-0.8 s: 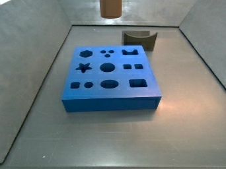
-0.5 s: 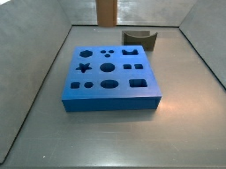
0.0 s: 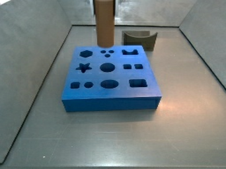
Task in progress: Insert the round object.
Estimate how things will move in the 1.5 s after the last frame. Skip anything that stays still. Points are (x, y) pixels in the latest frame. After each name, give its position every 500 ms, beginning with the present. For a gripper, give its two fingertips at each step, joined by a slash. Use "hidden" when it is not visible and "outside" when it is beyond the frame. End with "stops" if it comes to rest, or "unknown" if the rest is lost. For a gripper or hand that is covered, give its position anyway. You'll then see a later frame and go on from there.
brown cylindrical peg: (105, 23) (107, 42) (105, 52) (104, 62)
robot gripper: (94, 16)/(115, 17) (97, 37)/(117, 37) (95, 48)/(114, 49) (95, 60)/(113, 61)

